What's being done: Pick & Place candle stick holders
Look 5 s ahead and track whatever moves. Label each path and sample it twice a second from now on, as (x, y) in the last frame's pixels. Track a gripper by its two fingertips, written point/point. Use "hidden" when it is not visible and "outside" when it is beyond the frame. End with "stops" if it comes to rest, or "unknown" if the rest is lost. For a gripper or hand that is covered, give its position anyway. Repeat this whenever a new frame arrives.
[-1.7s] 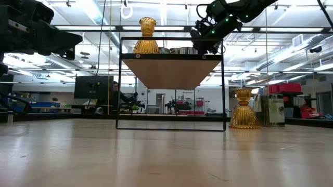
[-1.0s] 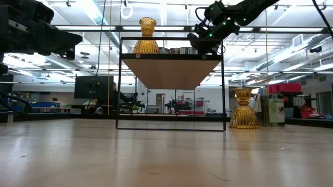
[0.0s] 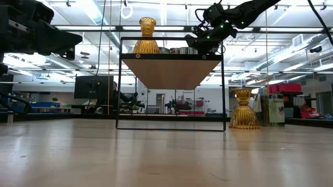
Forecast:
robot's right gripper: (186, 59)/(186, 59) (186, 59)/(186, 60) (185, 59)/(187, 60) (184, 59)/(187, 60) (185, 57)/(191, 59) (191, 63)/(197, 65) (203, 74)/(205, 74) (203, 79)/(203, 79) (202, 86)/(202, 86) stops

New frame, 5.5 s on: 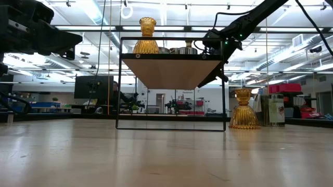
robot's right gripper: (197, 86)/(197, 86) (197, 86)/(197, 86) (199, 87)/(199, 87) (196, 86)/(196, 86) (196, 85)/(196, 85) (203, 74)/(203, 74) (205, 61)/(206, 61) (210, 61)/(212, 62) (219, 56)/(221, 59) (223, 45)/(223, 54) (231, 40)/(227, 52)

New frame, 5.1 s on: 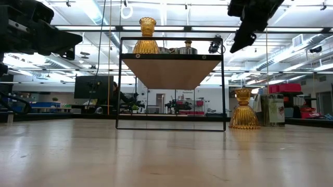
robot's right gripper: (233, 42)/(230, 53) (237, 49)/(237, 55) (240, 60)/(243, 67) (249, 68)/(257, 73) (257, 78)/(269, 80) (267, 85)/(276, 87) (274, 89)/(271, 89) (271, 93)/(263, 93) (268, 98)/(260, 97) (270, 103)/(262, 103) (271, 105)/(263, 105)

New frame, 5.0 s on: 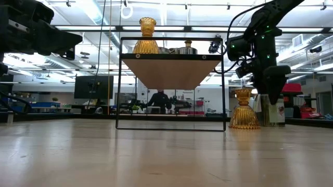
metal tin can with torn label: (271, 110) (273, 110) (276, 102) (275, 83) (262, 57) (242, 46) (220, 42) (204, 43) (198, 45) (195, 47) (194, 48)
robot's right gripper: (271, 105)/(263, 105) (271, 105)/(264, 105) (280, 97)/(271, 98) (277, 75)/(268, 78) (267, 47)/(257, 53) (246, 35)/(237, 43) (225, 31)/(215, 40) (208, 35)/(200, 43) (199, 38)/(194, 46) (196, 39)/(190, 47) (194, 39)/(189, 46)

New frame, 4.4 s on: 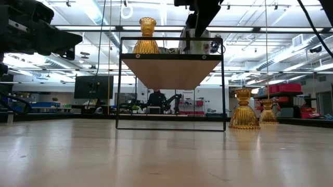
metal tin can with torn label: (195, 47) (194, 47) (194, 48) (193, 48) (193, 48) (193, 48) (193, 48) (193, 48) (186, 48) (178, 49) (177, 49)
robot's right gripper: (196, 39)/(191, 46) (194, 39)/(189, 46) (193, 39)/(189, 46) (191, 39)/(188, 46) (191, 39)/(188, 46) (193, 26)/(190, 34) (213, 21)/(209, 31) (219, 42)/(216, 46) (203, 43)/(203, 44) (192, 40)/(192, 40) (198, 38)/(198, 38)

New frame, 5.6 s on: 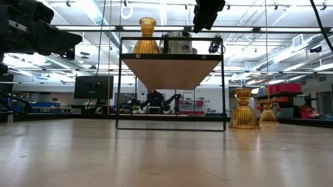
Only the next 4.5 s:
robot's right gripper: (195, 32)/(195, 32) (195, 31)/(195, 31) (184, 23)/(184, 23) (186, 31)/(186, 31) (182, 42)/(182, 42) (175, 39)/(175, 39) (176, 38)/(176, 38) (197, 27)/(197, 28) (208, 26)/(208, 27) (241, 56)/(241, 56)

